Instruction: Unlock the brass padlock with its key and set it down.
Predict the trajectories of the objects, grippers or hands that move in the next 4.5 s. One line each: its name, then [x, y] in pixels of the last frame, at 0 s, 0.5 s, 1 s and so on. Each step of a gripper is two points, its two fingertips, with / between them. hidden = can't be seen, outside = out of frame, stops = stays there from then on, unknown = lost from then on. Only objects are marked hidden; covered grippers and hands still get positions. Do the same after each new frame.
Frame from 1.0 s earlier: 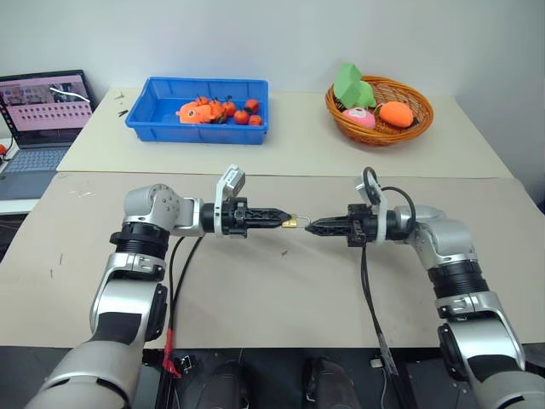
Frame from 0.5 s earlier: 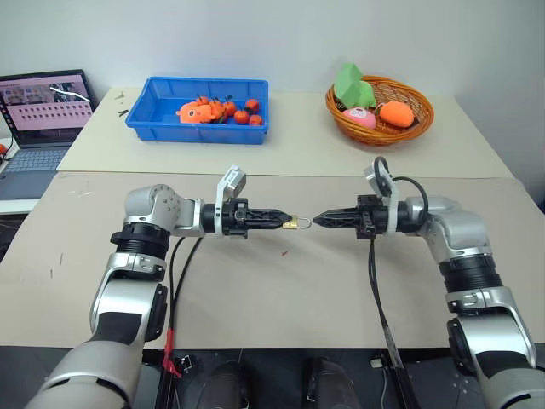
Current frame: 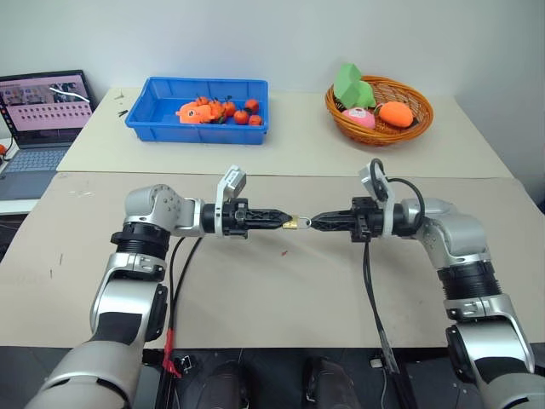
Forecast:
brass padlock: [295, 222] [295, 222] [293, 222] [292, 223] [291, 223] [291, 223] [274, 247] [264, 273] stops
left gripper: [292, 217]/[290, 222] [292, 217]/[290, 222] [291, 217]/[290, 222] [291, 217]/[289, 221] [289, 216]/[287, 221] [288, 216]/[286, 220] [276, 240]/[273, 244] [267, 261]/[262, 265] [240, 233]/[228, 236] [184, 204]/[145, 205]
right gripper: [310, 221]/[310, 225] [308, 217]/[309, 221] [308, 219]/[310, 221] [308, 225]/[310, 227] [306, 236]/[307, 239] [303, 247]/[305, 250] [322, 241]/[323, 244] [327, 221]/[328, 224] [339, 225]/[341, 228] [411, 240]/[415, 241]

